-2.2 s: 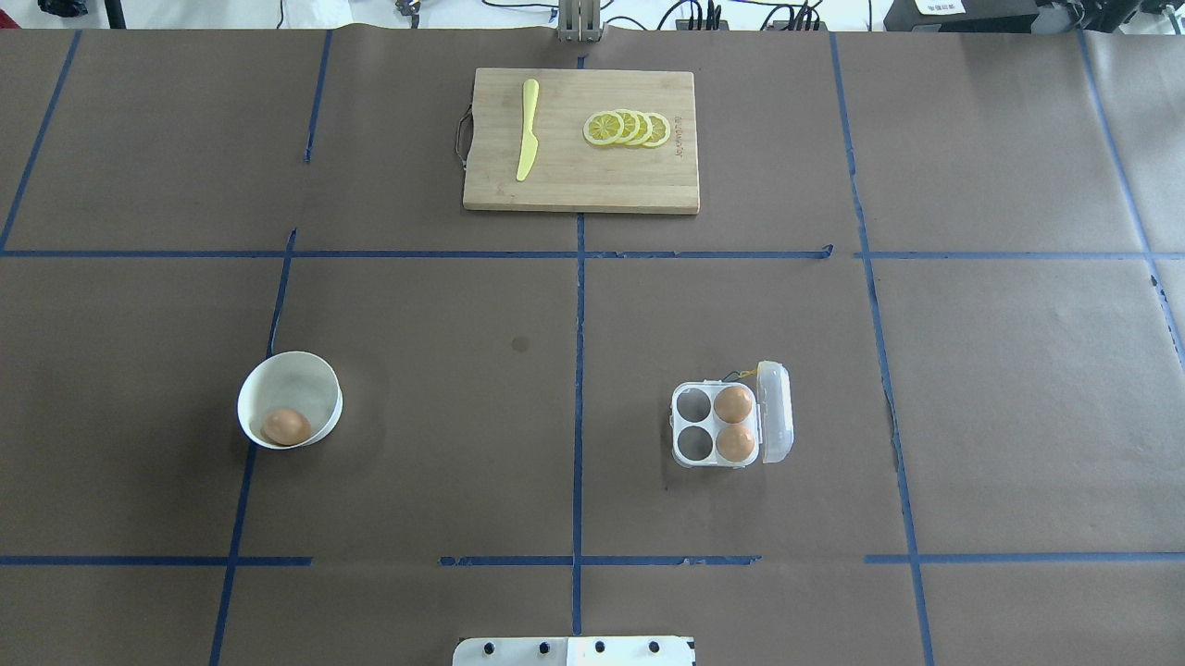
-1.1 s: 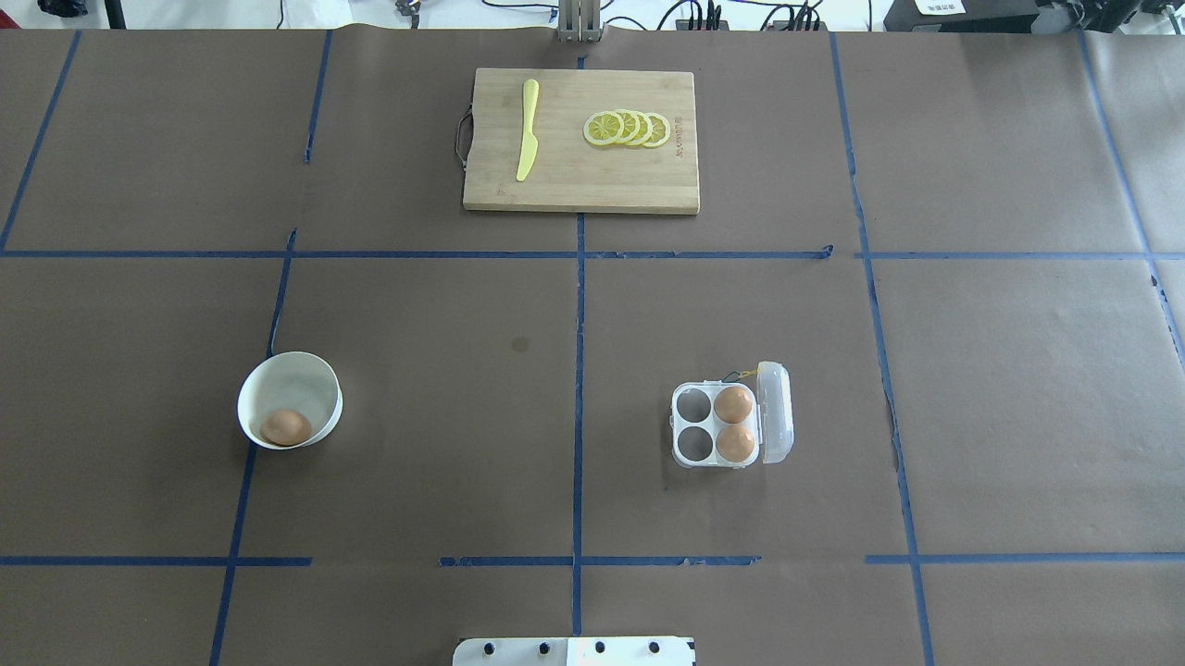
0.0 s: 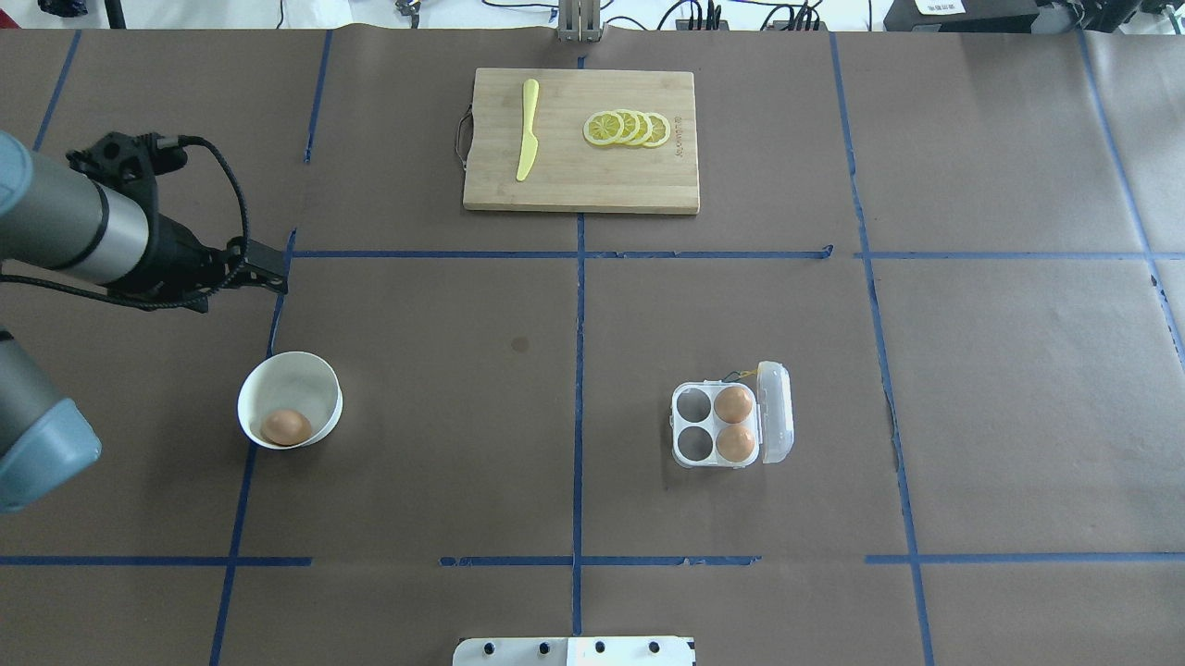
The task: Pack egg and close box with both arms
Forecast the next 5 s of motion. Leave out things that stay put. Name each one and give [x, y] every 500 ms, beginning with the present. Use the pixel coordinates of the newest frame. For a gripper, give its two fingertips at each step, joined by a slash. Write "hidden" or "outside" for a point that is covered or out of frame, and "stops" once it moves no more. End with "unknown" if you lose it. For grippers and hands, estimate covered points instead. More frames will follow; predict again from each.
brown egg: [285, 427] [285, 427] [285, 427] [285, 427] [285, 427] [286, 428] [280, 438] [278, 444] [280, 443] [276, 424] [338, 380]
robot's left gripper: [206, 300]/[280, 285] [248, 366]/[318, 352] [247, 391]/[314, 388] [250, 392]/[315, 397] [256, 393]/[318, 399] [260, 406]/[321, 412] [251, 421]/[312, 428] [253, 429]/[312, 435] [259, 435]/[306, 440] [257, 425]/[306, 429] [289, 369]/[342, 364]

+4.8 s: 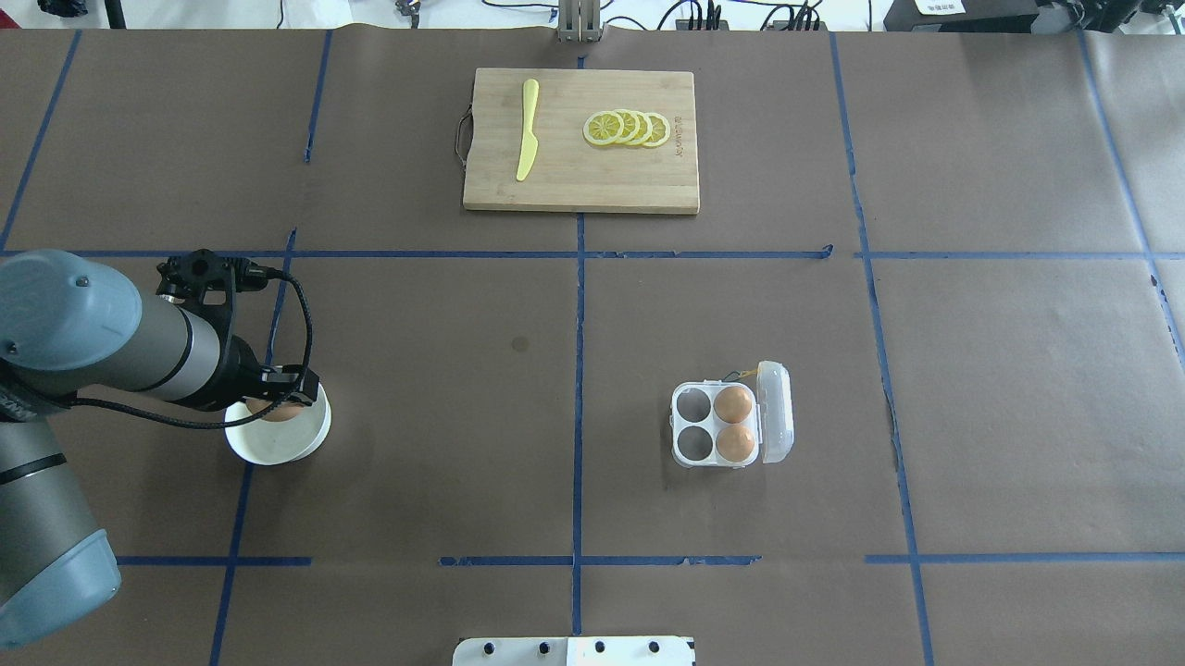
brown egg: [274, 405] [415, 349] [568, 384] [628, 394] [667, 397] [702, 399] stops
robot's left gripper: [258, 396]/[309, 397] [393, 346]/[442, 330] [557, 383]/[596, 355] [667, 413]/[707, 388] [689, 401]/[728, 377] [685, 400]/[724, 378] [680, 397]/[726, 373] [656, 370]/[715, 339] [601, 335]/[666, 304] [451, 262]/[525, 239] [294, 165]/[370, 154]
robot's right gripper: outside outside outside outside outside outside outside outside outside [1105, 253]/[1174, 271] [982, 335]/[1003, 340]

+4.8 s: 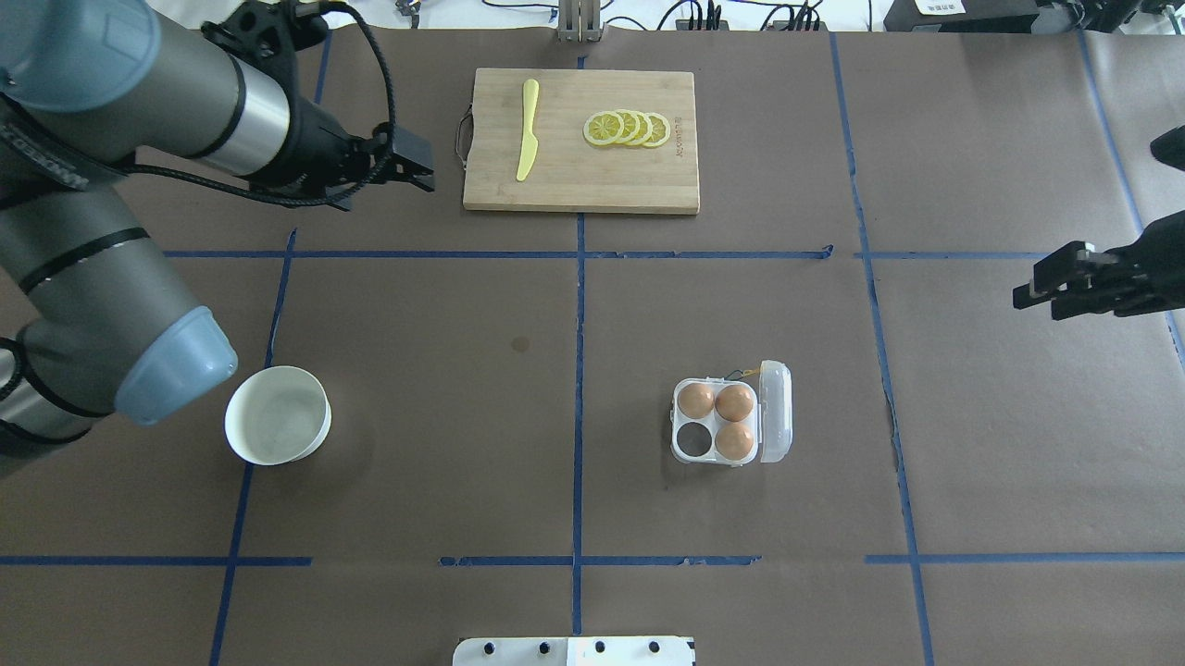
robot's left gripper: [359, 203]/[434, 185] [232, 126]/[311, 121] [155, 73]/[240, 72] [95, 42]/[185, 48] [86, 41]/[176, 48] [51, 81]/[139, 98] [8, 110]/[94, 135] outside/[32, 137] outside outside outside
robot's right gripper: [1022, 295]/[1066, 307] [949, 372]/[949, 372] [852, 405]/[852, 405] [748, 409]/[748, 409] [638, 389]/[638, 389] [559, 331]/[610, 345] [615, 263]/[691, 278] [792, 207]/[869, 197] [1066, 189]/[1140, 165] outside outside

